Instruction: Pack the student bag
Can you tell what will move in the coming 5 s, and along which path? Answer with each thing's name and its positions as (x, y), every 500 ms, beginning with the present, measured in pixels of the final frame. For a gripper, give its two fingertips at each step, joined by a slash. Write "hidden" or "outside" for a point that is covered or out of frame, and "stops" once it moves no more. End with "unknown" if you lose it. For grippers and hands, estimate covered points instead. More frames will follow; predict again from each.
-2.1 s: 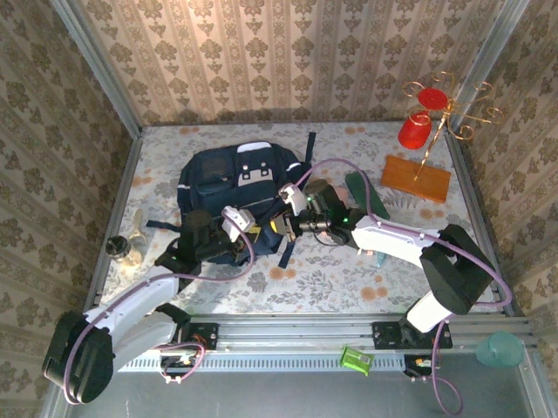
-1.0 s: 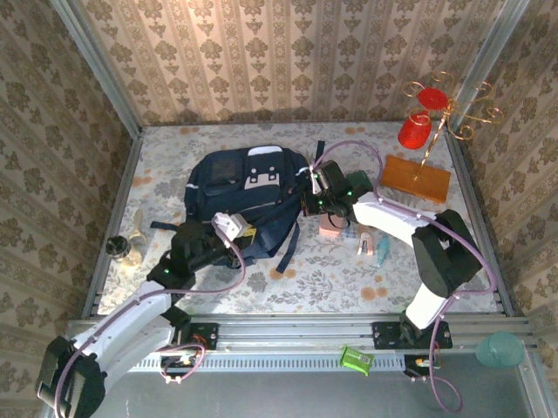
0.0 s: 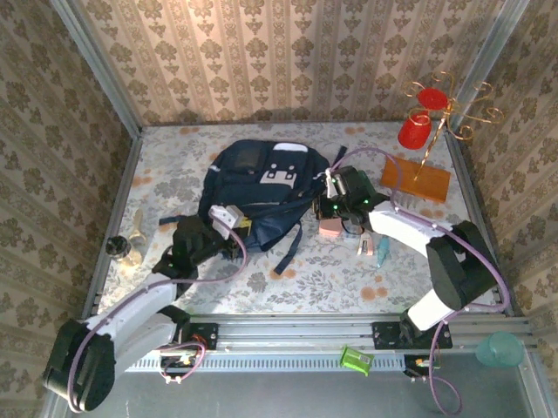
navy blue backpack: (261, 192) (268, 183) (267, 183) (266, 183) (266, 182) (265, 182) (264, 182) (262, 183) (259, 185) (256, 187) (255, 188)
robot's left gripper: (249, 219)/(249, 219) (211, 201)/(226, 205) (195, 204)/(218, 201) (226, 211)/(248, 211) (249, 213)/(270, 228) (268, 214)/(277, 235) (267, 218)/(269, 221) (265, 217)/(265, 217) (259, 221)/(259, 222) (256, 225)/(257, 226) (253, 212)/(265, 229)
robot's right gripper: (317, 206)/(318, 206) (298, 223)/(299, 223) (309, 210)/(322, 207) (308, 209)/(325, 210) (294, 227)/(310, 223) (289, 227)/(302, 222) (298, 228)/(299, 228) (304, 218)/(305, 218) (311, 217)/(323, 214) (306, 204)/(324, 211) (307, 205)/(308, 206)

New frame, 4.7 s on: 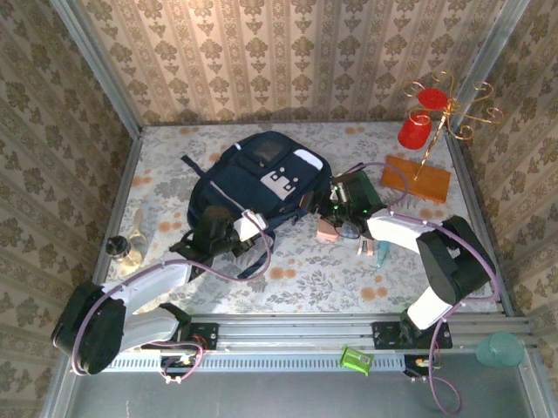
robot's left gripper: (256, 225)/(257, 226) (252, 209)/(268, 222) (264, 224)/(276, 226) (269, 216)/(283, 218) (275, 217)/(282, 218) (267, 211)/(268, 211) (267, 218)/(268, 218) (266, 219)/(269, 220) (267, 223)/(268, 223) (257, 215)/(257, 215) (252, 217)/(252, 217)
robot's right gripper: (304, 204)/(319, 212) (305, 211)/(306, 212) (296, 220)/(297, 220) (295, 220)/(295, 220) (295, 221)/(296, 221) (297, 223)/(298, 223) (297, 223)/(298, 223) (297, 223)/(298, 223) (297, 223)/(298, 223) (305, 221)/(306, 221) (311, 210)/(312, 211)

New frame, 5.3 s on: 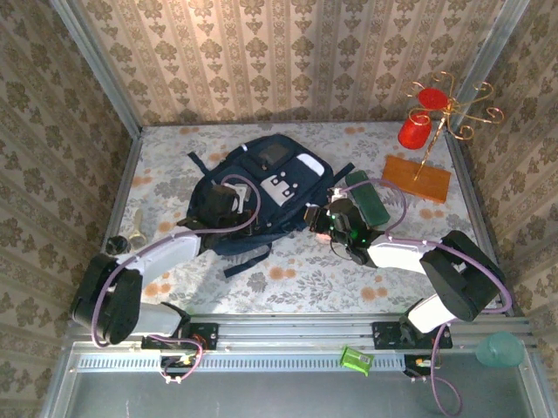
navy blue backpack: (258, 192) (258, 192) (258, 192) (257, 193) (255, 195) (252, 196) (250, 196) (247, 198) (248, 197) (248, 196) (254, 194)
robot's left gripper: (254, 215)/(254, 215) (256, 217)/(262, 217) (267, 212)/(278, 216) (268, 217)/(273, 219) (266, 219)/(266, 219) (262, 220)/(262, 220) (256, 215)/(256, 215) (249, 213)/(249, 213) (250, 214)/(250, 214) (251, 216)/(251, 216) (245, 214)/(245, 214)
robot's right gripper: (309, 212)/(313, 213) (311, 212)/(320, 213) (311, 213)/(319, 214) (309, 215)/(317, 216) (309, 215)/(318, 216) (308, 214)/(321, 215) (300, 211)/(316, 212) (287, 216)/(305, 216) (277, 220)/(291, 225) (284, 217)/(286, 218) (291, 213)/(292, 213)

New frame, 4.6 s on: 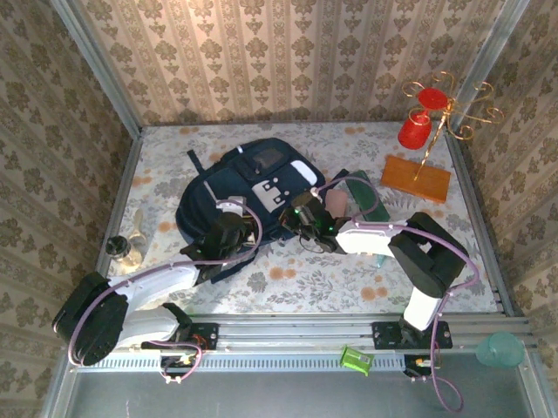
navy blue backpack: (248, 196) (255, 194) (262, 192) (265, 191) (262, 192) (258, 192) (256, 192) stops
robot's left gripper: (250, 217)/(250, 217) (242, 213)/(242, 213) (232, 215)/(232, 215) (227, 219)/(234, 220) (248, 229)/(257, 230) (243, 238)/(253, 238) (251, 237)/(260, 238) (259, 218)/(266, 219) (256, 216)/(265, 218) (253, 218)/(260, 221) (250, 218)/(252, 219)
robot's right gripper: (286, 217)/(286, 217) (291, 212)/(292, 212) (293, 209)/(293, 209) (306, 200)/(306, 200) (296, 200)/(297, 200) (294, 202)/(294, 203) (291, 201)/(292, 201) (287, 202)/(287, 203) (288, 207)/(289, 207) (289, 209)/(289, 210) (294, 207)/(294, 207)

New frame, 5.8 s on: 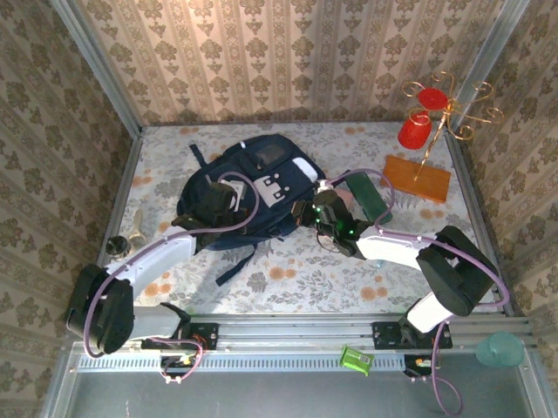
robot's left gripper: (245, 212)/(245, 212) (236, 211)/(250, 213) (213, 231)/(224, 229) (214, 233)/(225, 231) (224, 227)/(230, 225) (227, 232)/(234, 231) (239, 225)/(246, 226) (230, 217)/(241, 219) (216, 211)/(230, 214) (220, 212)/(237, 219) (226, 208)/(232, 210)
robot's right gripper: (296, 207)/(297, 207) (274, 211)/(277, 211) (256, 210)/(270, 211) (263, 211)/(268, 212) (264, 199)/(264, 200) (259, 189)/(259, 190) (253, 185)/(254, 185) (249, 183)/(250, 184) (251, 181)/(252, 181) (255, 179)/(256, 179) (259, 175)/(260, 176)

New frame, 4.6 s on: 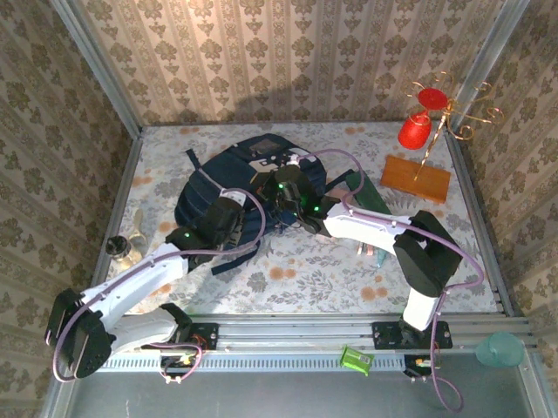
navy blue backpack: (248, 190) (252, 189) (255, 191) (258, 194) (259, 190) stops
robot's left gripper: (220, 211)/(236, 217) (228, 208)/(230, 209) (234, 215)/(236, 215) (244, 222)/(245, 222) (248, 218)/(248, 218) (238, 209)/(248, 212) (238, 209)/(238, 209) (241, 211)/(245, 212) (252, 229)/(262, 228) (258, 230)/(267, 227) (263, 228)/(268, 226)
robot's right gripper: (256, 178)/(256, 179) (260, 175)/(260, 176) (263, 177)/(263, 178) (266, 179)/(267, 180) (267, 177)/(268, 177) (263, 177)/(263, 177) (265, 179)/(266, 180) (273, 187)/(273, 188) stops

